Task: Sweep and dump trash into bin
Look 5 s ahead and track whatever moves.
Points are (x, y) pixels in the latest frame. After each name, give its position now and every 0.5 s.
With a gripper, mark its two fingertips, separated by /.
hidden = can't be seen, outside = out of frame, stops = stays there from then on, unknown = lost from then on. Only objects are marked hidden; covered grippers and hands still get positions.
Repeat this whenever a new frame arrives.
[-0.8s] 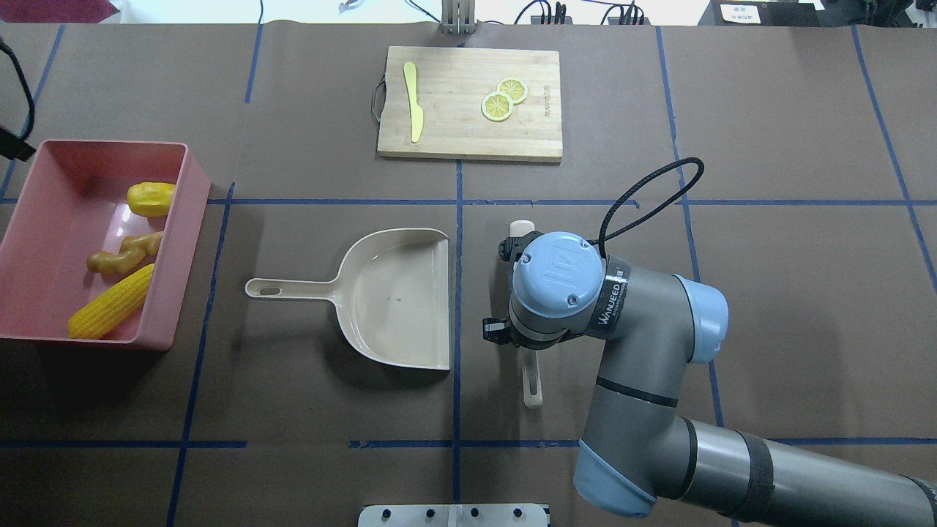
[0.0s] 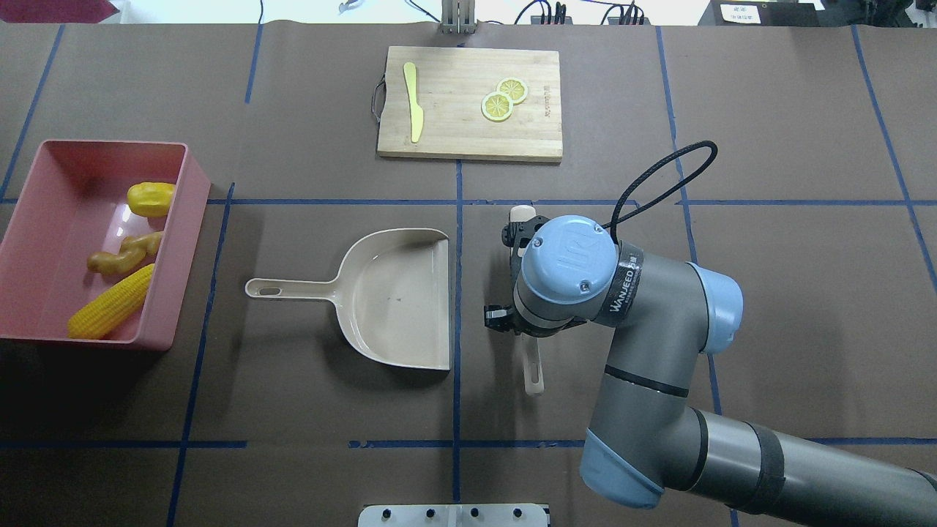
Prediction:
white hand brush with black bristles: (527, 294) (579, 261) (727, 240) (845, 244) (923, 269) (911, 279) (895, 294) (885, 291) stops
robot's right gripper: (521, 332)/(537, 331) (559, 299)/(576, 298) (700, 274)/(716, 271) (881, 278)/(897, 274) outside (928, 327)/outside (906, 343)/(921, 342) (909, 323)/outside outside outside outside

